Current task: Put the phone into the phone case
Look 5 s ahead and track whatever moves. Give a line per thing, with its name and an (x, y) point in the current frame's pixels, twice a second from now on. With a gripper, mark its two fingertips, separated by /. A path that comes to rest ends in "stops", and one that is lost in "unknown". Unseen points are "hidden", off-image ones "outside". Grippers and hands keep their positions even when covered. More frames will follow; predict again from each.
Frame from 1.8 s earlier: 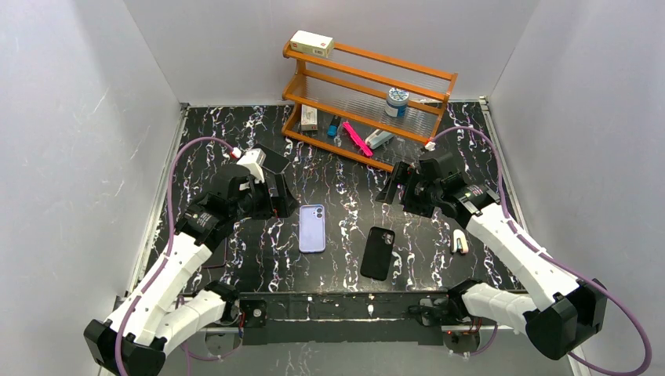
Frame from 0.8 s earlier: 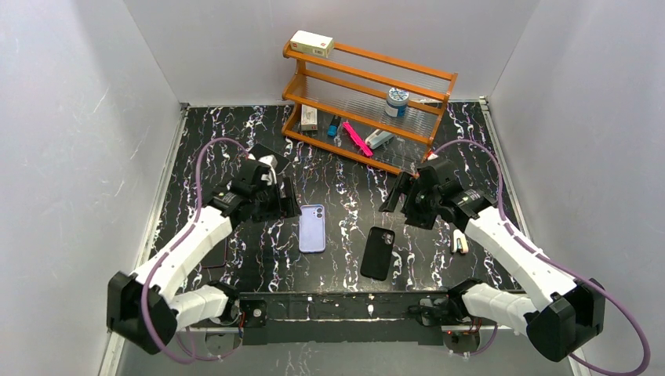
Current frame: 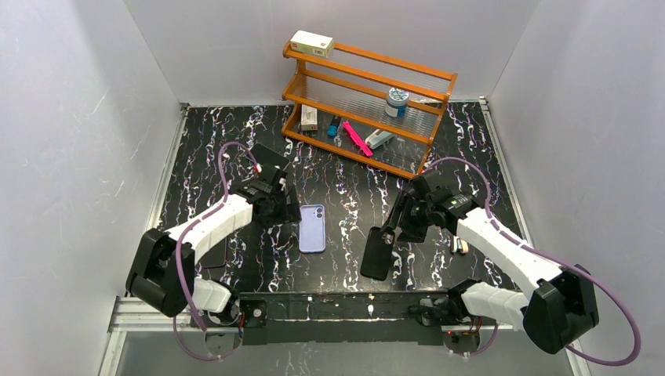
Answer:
dark phone with purple edge: (214, 243) (214, 243) (214, 243) (214, 243) (214, 243) (213, 243) (212, 243) (218, 244) (235, 245) (252, 247) (263, 248)
robot's left gripper: (272, 225)/(297, 220) (212, 223)/(242, 211) (198, 233)/(226, 220) (208, 236)/(235, 223) (220, 234)/(241, 221) (212, 229)/(238, 213) (190, 236)/(217, 220) (199, 237)/(225, 221) (208, 235)/(230, 221) (237, 237)/(256, 223) (251, 238)/(266, 222)
robot's right gripper: (382, 230)/(398, 238) (377, 223)/(397, 233) (377, 221)/(401, 229) (376, 221)/(400, 227) (375, 219)/(399, 226) (375, 219)/(399, 226) (375, 216)/(400, 220) (371, 211)/(395, 215) (369, 210)/(394, 215) (358, 210)/(375, 217) (303, 239)/(314, 241)

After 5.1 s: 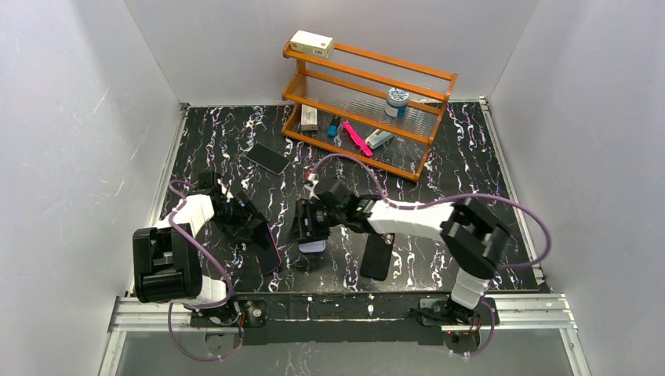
dark phone with purple edge: (265, 248) (268, 248) (269, 248) (271, 247) (284, 238) (307, 219) (317, 220) (315, 223) stops
robot's left gripper: (252, 239)/(267, 222) (254, 238)/(269, 222) (256, 238)/(270, 222) (253, 240)/(272, 219) (253, 221)/(272, 200) (268, 227)/(284, 211) (289, 231)/(301, 218) (295, 231)/(305, 221) (298, 230)/(307, 222) stops
robot's right gripper: (286, 241)/(298, 241) (275, 246)/(284, 246) (278, 251)/(279, 251) (276, 251)/(277, 251) (292, 240)/(292, 240) (316, 214)/(317, 214) (324, 224)/(325, 225) (322, 231)/(323, 231) stops

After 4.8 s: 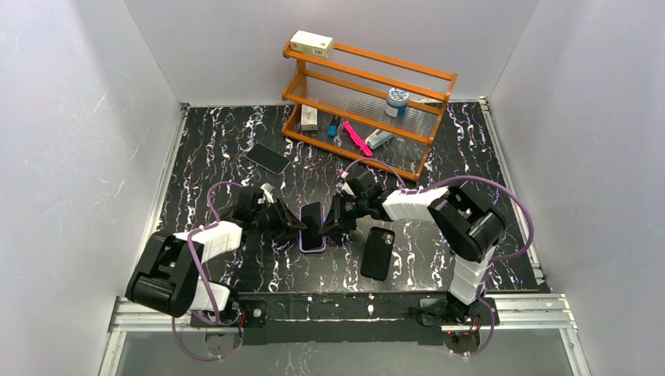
robot's left gripper: (300, 232)/(306, 227) (307, 237)/(312, 232) (301, 240)/(311, 232) (303, 242)/(312, 235) (304, 242)/(312, 237) (303, 243)/(311, 237) (293, 226)/(304, 217) (300, 235)/(307, 228) (304, 238)/(309, 233) (301, 244)/(305, 240) (304, 245)/(306, 242)
robot's right gripper: (320, 233)/(321, 233) (326, 236)/(331, 238) (333, 236)/(338, 237) (330, 238)/(334, 239) (327, 239)/(327, 239) (326, 237)/(328, 238) (321, 221)/(335, 226) (314, 223)/(332, 229) (309, 219)/(327, 227) (308, 223)/(324, 233) (306, 219)/(318, 231)

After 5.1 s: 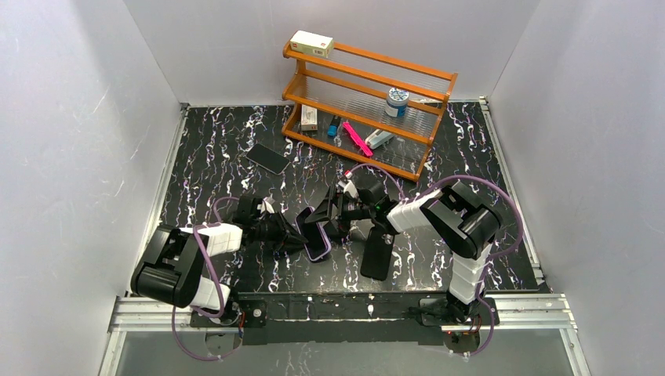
lavender phone case: (314, 234) (314, 235) (314, 237) (315, 233) (325, 208) (324, 197) (323, 197) (319, 192) (318, 192) (318, 194) (322, 202)
dark phone with purple edge: (314, 234) (314, 234) (314, 236) (315, 232) (325, 208) (324, 197) (323, 197) (319, 192) (318, 192) (318, 194) (322, 202)
robot's left gripper: (305, 244)/(307, 241) (303, 244)/(306, 241) (302, 246)/(305, 243) (299, 249)/(307, 240) (303, 212)/(314, 199) (318, 206)/(321, 198) (326, 204)/(326, 202) (323, 201)/(323, 200) (322, 201)/(323, 200) (320, 202)/(321, 201) (324, 211)/(324, 211)
robot's right gripper: (306, 221)/(317, 232) (315, 232)/(315, 232) (314, 235)/(319, 238) (319, 235)/(319, 236) (332, 206)/(333, 206) (330, 199)/(330, 199) (331, 200)/(333, 204) (333, 211)/(337, 215) (331, 210)/(333, 215) (331, 216)/(331, 216) (334, 196)/(339, 202)

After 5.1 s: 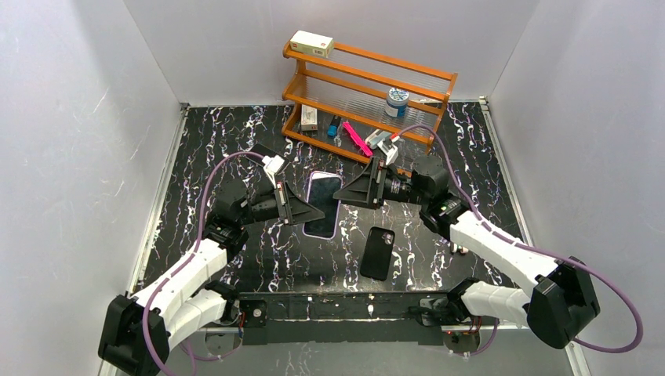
lavender phone case: (323, 205) (323, 212) (324, 215) (326, 217) (326, 224) (327, 224) (329, 218) (329, 216) (334, 213) stops
dark phone with purple edge: (323, 205) (323, 212) (324, 215) (326, 217) (326, 224) (327, 224) (329, 218) (329, 216) (334, 212) (334, 215) (335, 218)
robot's left gripper: (324, 214)/(325, 214) (324, 222)/(325, 222) (324, 223)/(325, 223) (321, 214)/(327, 214) (322, 203)/(322, 203) (321, 203)/(322, 203) (320, 199)/(321, 198) (311, 202)/(319, 196) (290, 211)/(313, 206) (282, 219)/(308, 217) (272, 220)/(300, 217)
robot's right gripper: (334, 194)/(341, 199) (334, 191)/(339, 195) (337, 194)/(337, 195) (339, 197)/(339, 197) (338, 203)/(338, 203) (337, 203)/(339, 204) (336, 214)/(338, 216) (336, 216)/(336, 216) (342, 212)/(342, 212) (340, 215)/(340, 215) (339, 214)/(351, 221)

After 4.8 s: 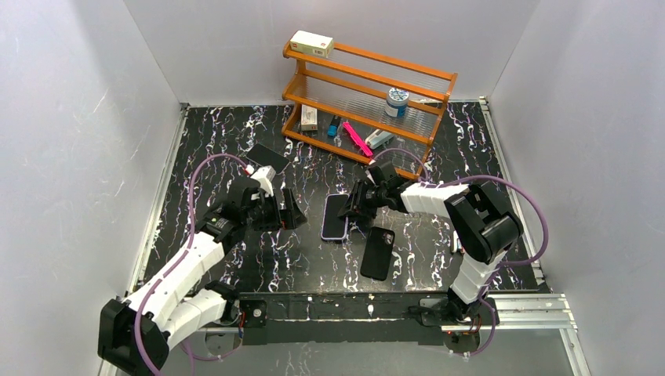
black phone with silver edge: (268, 159) (268, 159) (268, 159) (268, 159) (268, 159) (269, 162) (270, 174) (277, 208) (282, 219) (286, 228) (287, 231)
robot's left gripper: (279, 221)/(306, 218) (255, 200)/(286, 193) (250, 185)/(277, 173) (263, 176)/(285, 161) (258, 169)/(278, 152) (259, 167)/(277, 155) (261, 182)/(280, 173) (267, 215)/(288, 207) (272, 232)/(293, 222) (278, 234)/(297, 223) (278, 238)/(296, 226)
robot's right gripper: (339, 214)/(346, 217) (339, 205)/(360, 214) (352, 208)/(372, 212) (362, 214)/(383, 216) (364, 215)/(385, 217) (364, 215)/(386, 217) (364, 214)/(386, 217) (361, 217)/(380, 222) (353, 215)/(370, 222) (332, 226)/(342, 229) (305, 234)/(317, 237)

